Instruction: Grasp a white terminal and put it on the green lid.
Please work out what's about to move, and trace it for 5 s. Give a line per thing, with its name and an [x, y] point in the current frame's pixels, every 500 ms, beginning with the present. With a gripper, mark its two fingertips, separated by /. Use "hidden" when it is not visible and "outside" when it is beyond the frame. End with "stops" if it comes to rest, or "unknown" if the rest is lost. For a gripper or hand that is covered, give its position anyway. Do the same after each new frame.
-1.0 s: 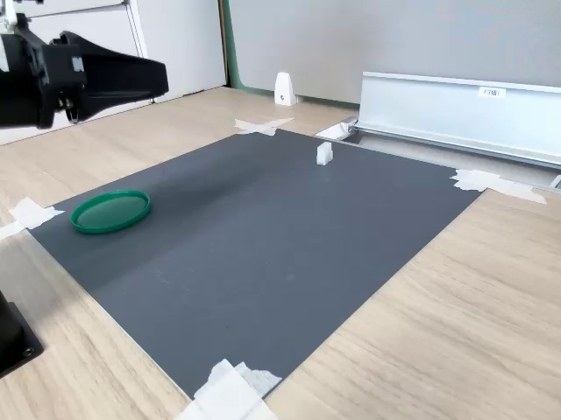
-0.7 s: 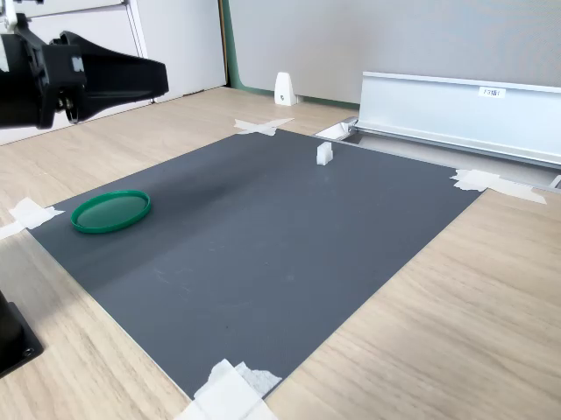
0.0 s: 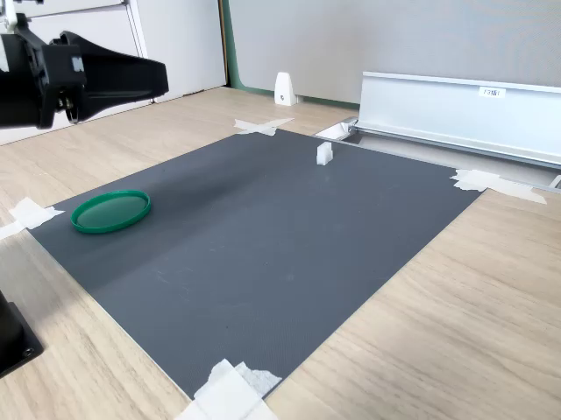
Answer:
white terminal block: [324, 153] [324, 153] [324, 153] [324, 153] [324, 153] [324, 153] [324, 153] [324, 153] [324, 153] [324, 153] [304, 126]
gripper: [158, 75]/[158, 75] [157, 74]/[157, 74] [149, 41]/[149, 41] [167, 79]/[167, 79] [238, 81]/[238, 81] [291, 93]/[314, 96] [302, 104]/[346, 112] [295, 135]/[336, 146] [306, 141]/[346, 150] [310, 147]/[338, 154] [308, 145]/[314, 147]

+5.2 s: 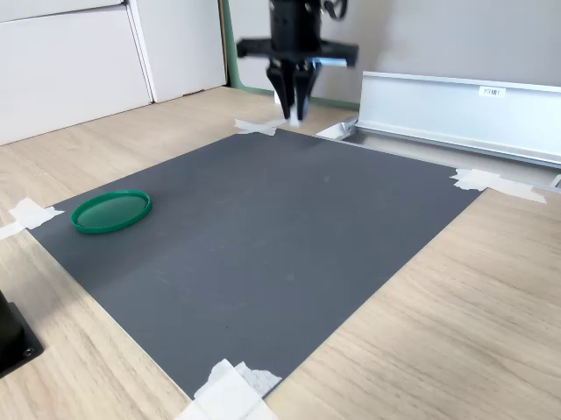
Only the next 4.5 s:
white terminal block: [295, 115] [185, 138] [133, 159] [120, 179] [108, 199] [103, 202] [99, 205] stops
gripper: [291, 111]/[298, 112] [190, 111]/[198, 112] [95, 182]/[104, 183] [101, 184]/[109, 185] [104, 197]/[113, 197] [88, 195]/[110, 197] [86, 166]/[136, 171] [115, 40]/[117, 40] outside [150, 78]/[150, 78]

